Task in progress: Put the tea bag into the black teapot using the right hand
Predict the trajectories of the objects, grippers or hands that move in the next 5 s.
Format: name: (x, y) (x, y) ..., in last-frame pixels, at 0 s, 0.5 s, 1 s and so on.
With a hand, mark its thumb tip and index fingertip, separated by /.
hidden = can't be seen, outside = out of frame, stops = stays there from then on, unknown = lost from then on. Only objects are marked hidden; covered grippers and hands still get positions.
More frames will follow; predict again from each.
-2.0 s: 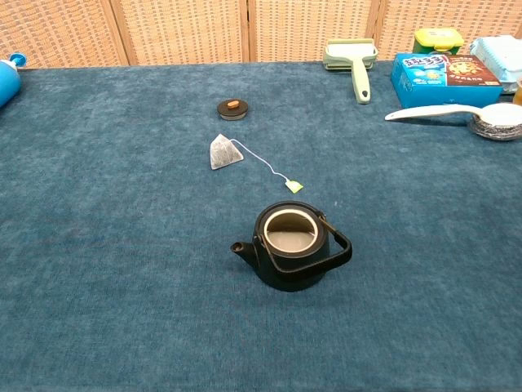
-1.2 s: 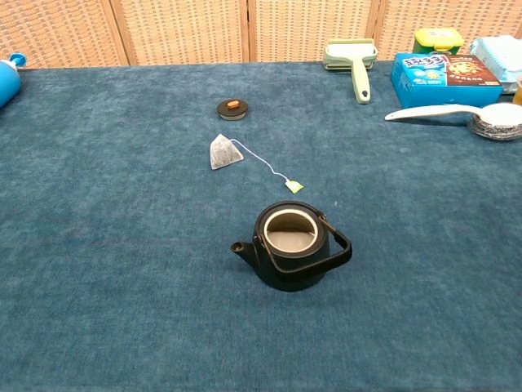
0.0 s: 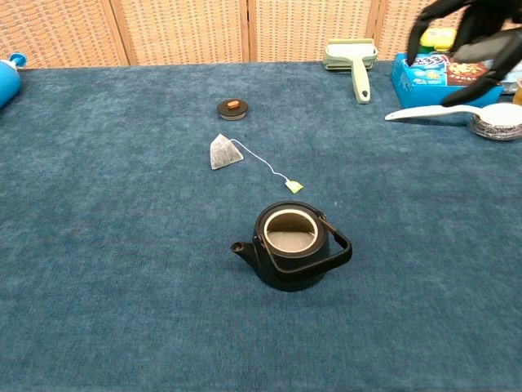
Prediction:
right robot hand: (443, 104)/(409, 64) (354, 133)/(329, 107) (316, 155)/(294, 136) (298, 174)/(279, 158) (294, 180)/(278, 166) (299, 189)/(283, 174) (303, 192)/(289, 178) (303, 193)/(293, 181) (299, 193)/(292, 183) (297, 196)/(291, 184) (298, 187)/(294, 175)

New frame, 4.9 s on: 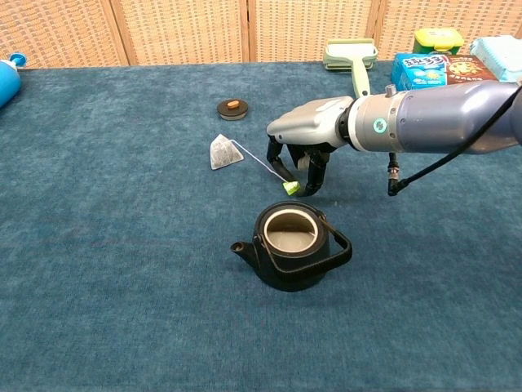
white tea bag with string and tag: (226, 154) (233, 154) (258, 165) (305, 186) (315, 192) (328, 198) (309, 189) (314, 196) (313, 199) (303, 225) (294, 229)
right robot hand: (297, 194)/(293, 182) (303, 161)/(300, 147) (309, 129)/(308, 111) (318, 93)/(319, 70) (325, 66)/(328, 40) (329, 69)/(334, 42) (330, 82)/(331, 55) (327, 91)/(329, 62) (324, 100)/(325, 71) (324, 122)/(324, 92) (325, 138)/(325, 111)

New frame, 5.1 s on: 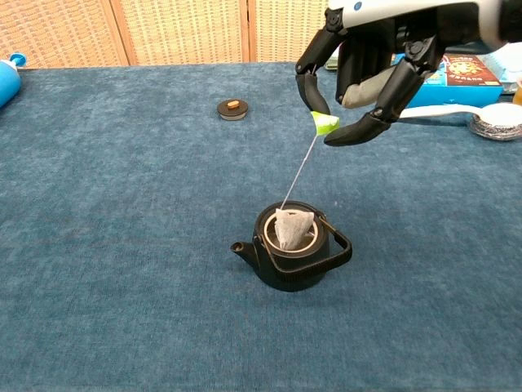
white tea bag with string and tag: (293, 228) (292, 229) (293, 227) (292, 224) (292, 223) (292, 224) (292, 226) (293, 238) stops
right robot hand: (325, 140)/(325, 114) (352, 152)/(352, 130) (388, 165)/(374, 149) (403, 176)/(357, 168) (381, 184)/(323, 190) (353, 203)/(297, 213) (340, 213)/(290, 222) (332, 230)/(289, 240) (334, 227)/(290, 242) (352, 196)/(295, 188) (392, 149)/(327, 131)

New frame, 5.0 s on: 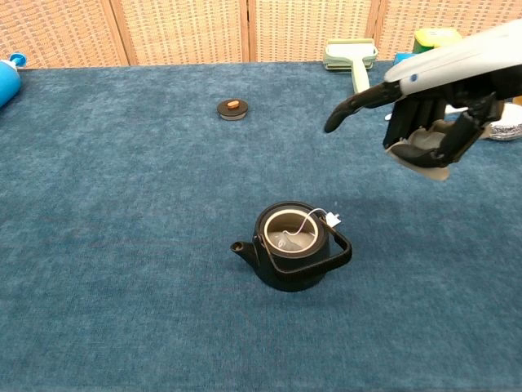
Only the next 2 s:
right robot hand: (392, 149)/(327, 131) (481, 108)/(427, 89) outside outside outside

